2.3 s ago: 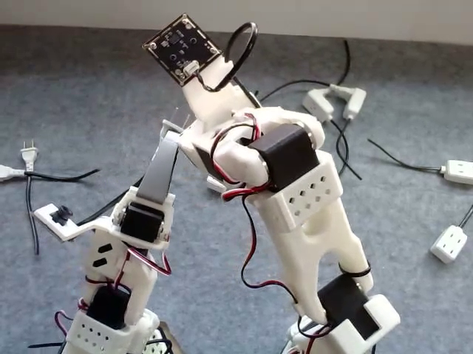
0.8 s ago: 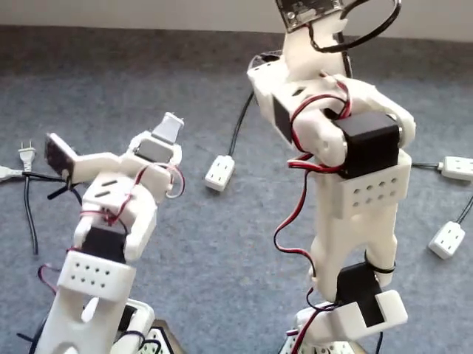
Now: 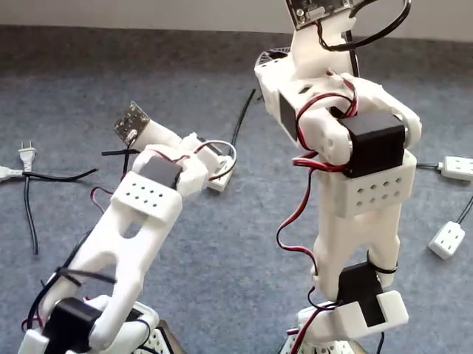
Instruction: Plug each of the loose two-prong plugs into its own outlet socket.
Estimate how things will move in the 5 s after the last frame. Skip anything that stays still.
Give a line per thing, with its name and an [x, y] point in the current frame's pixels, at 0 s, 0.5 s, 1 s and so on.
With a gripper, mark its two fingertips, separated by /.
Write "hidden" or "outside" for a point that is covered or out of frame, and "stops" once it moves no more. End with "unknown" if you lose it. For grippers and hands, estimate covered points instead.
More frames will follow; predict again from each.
white two-prong plug with black cord: hidden hidden hidden hidden hidden hidden hidden [191, 178] [197, 173] hidden [177, 158]
white outlet socket with black cord: [220, 173] [221, 173] [221, 173] [222, 174] [214, 173] [206, 172] [203, 175] [202, 180] [202, 180] [195, 167] [195, 167]
left gripper: [202, 167]/[212, 164] [205, 174]/[215, 171] [205, 174]/[215, 171] [206, 177]/[216, 174] [198, 176]/[208, 174] [191, 176]/[201, 175] [186, 177]/[197, 176] [184, 180]/[196, 177] [177, 191]/[204, 173] [164, 165]/[250, 138] [144, 117]/[235, 65]
right gripper: [268, 58]/[287, 52] [268, 58]/[287, 52] [268, 58]/[287, 52] [268, 58]/[287, 52] [272, 57]/[292, 51] [277, 56]/[297, 50] [279, 55]/[299, 49] [279, 55]/[299, 49] [279, 55]/[299, 49] [279, 55]/[299, 49] [336, 66]/[354, 64]

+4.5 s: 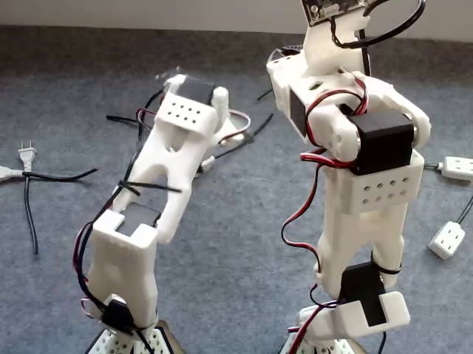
white two-prong plug with black cord: hidden [177, 158] [177, 158] [177, 158] [177, 158] [177, 158] [177, 158] [178, 157] [179, 156] [181, 154] [242, 130]
white outlet socket with black cord: [195, 167] [195, 167] [195, 167] [195, 167] [195, 167] [195, 167] [195, 167] [196, 166] [198, 164] [199, 163] [262, 136]
left gripper: [164, 165]/[250, 138] [144, 117]/[235, 65] [142, 136]/[227, 87] [130, 150]/[206, 104] [74, 130]/[131, 79] [57, 129]/[99, 72] [58, 129]/[100, 71] [61, 130]/[103, 72] [65, 131]/[109, 73] [70, 132]/[115, 75] [85, 142]/[136, 88]
right gripper: [279, 55]/[299, 49] [336, 66]/[354, 64] [301, 99]/[318, 95] [256, 131]/[273, 124] [202, 155]/[221, 143] [191, 166]/[211, 161] [191, 161]/[209, 168] [192, 158]/[208, 171] [194, 156]/[207, 170] [195, 154]/[207, 169] [258, 126]/[272, 142]

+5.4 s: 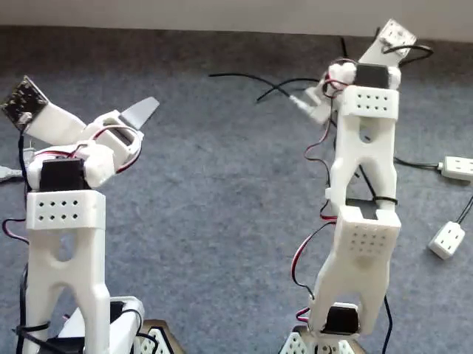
white two-prong plug with black cord: [304, 106] [310, 99] [315, 95] [316, 94] [316, 94] [316, 94] [316, 94] [316, 94] [316, 94] hidden [316, 94]
white outlet socket with black cord: [325, 109] hidden hidden [333, 87] [333, 87] [333, 87] [333, 87] [333, 87] [333, 87] hidden [333, 87]
white outlet socket with black cord: [457, 168] [457, 168] [457, 168] [457, 168] [457, 168] [457, 168] [456, 173] [438, 159] [370, 124] [267, 118] [208, 135]
left gripper: [98, 152]/[157, 100] [101, 160]/[163, 114] [108, 173]/[172, 128] [121, 185]/[181, 140] [127, 188]/[185, 142] [127, 188]/[185, 142] [127, 188]/[185, 142] [127, 188]/[185, 141] [116, 185]/[170, 136] [91, 176]/[136, 122] [75, 167]/[115, 109]
right gripper: [321, 100]/[336, 115] [324, 95]/[342, 100] [362, 95]/[386, 94] [431, 120]/[454, 114] [462, 176]/[472, 153] [459, 179]/[466, 157] [457, 183]/[460, 162] [441, 169]/[438, 148] [376, 133]/[366, 115] [276, 125]/[259, 112] [219, 140]/[200, 129]

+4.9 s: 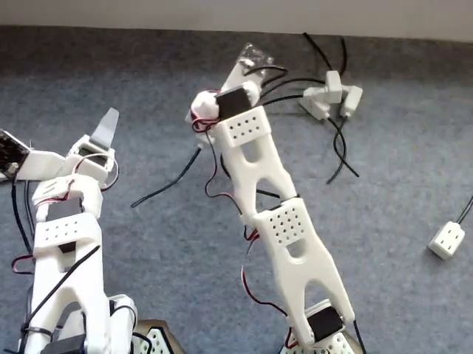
white outlet socket with black cord: [209, 132] [206, 149] [202, 166] stops
left gripper: [75, 168]/[115, 110] [76, 164]/[115, 106] [76, 161]/[116, 102] [26, 168]/[57, 123] [6, 182]/[31, 146] [1, 185]/[11, 155] [2, 183]/[8, 161] [2, 181]/[7, 166] [3, 181]/[8, 167] [33, 150]/[42, 140] [80, 159]/[93, 161]
right gripper: [220, 137]/[200, 126] [217, 154]/[197, 142] [214, 170]/[194, 157] [216, 144]/[183, 142] [213, 143]/[180, 142] [209, 147]/[176, 145] [208, 149]/[175, 148] [208, 151]/[176, 150] [208, 152]/[176, 150] [237, 116]/[205, 111] [271, 96]/[239, 87]

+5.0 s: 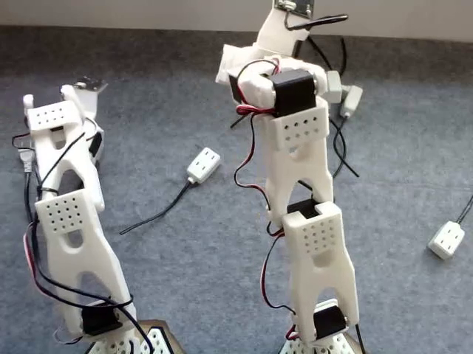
left gripper: [80, 159]/[93, 161] [80, 147]/[117, 161] [80, 150]/[120, 171] [84, 151]/[120, 165] [83, 153]/[113, 161] [82, 153]/[112, 162] [80, 153]/[108, 158] [77, 153]/[104, 154] [84, 154]/[111, 159] [92, 153]/[120, 162] [91, 153]/[118, 163]

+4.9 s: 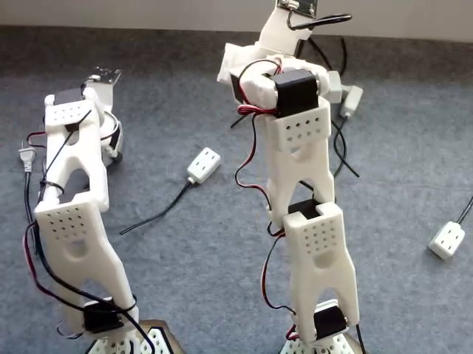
white two-prong plug with black cord: hidden hidden hidden hidden hidden hidden [183, 85] [171, 114] [179, 125] [193, 130] [199, 131]
left gripper: [91, 153]/[118, 161] [92, 154]/[116, 167] [94, 154]/[115, 165] [98, 153]/[112, 160] [106, 120]/[119, 125] [146, 92]/[159, 96] [170, 86]/[190, 90] [162, 115]/[185, 112] [170, 125]/[193, 121] [183, 131]/[206, 128] [190, 134]/[210, 132]
right gripper: [272, 95]/[240, 86] [272, 95]/[240, 86] [272, 95]/[240, 86] [272, 95]/[240, 86] [298, 87]/[268, 75] [336, 80]/[310, 63] [345, 78]/[320, 61] [328, 73]/[303, 57] [272, 62]/[245, 54] [234, 77]/[208, 75] [210, 126]/[185, 131]

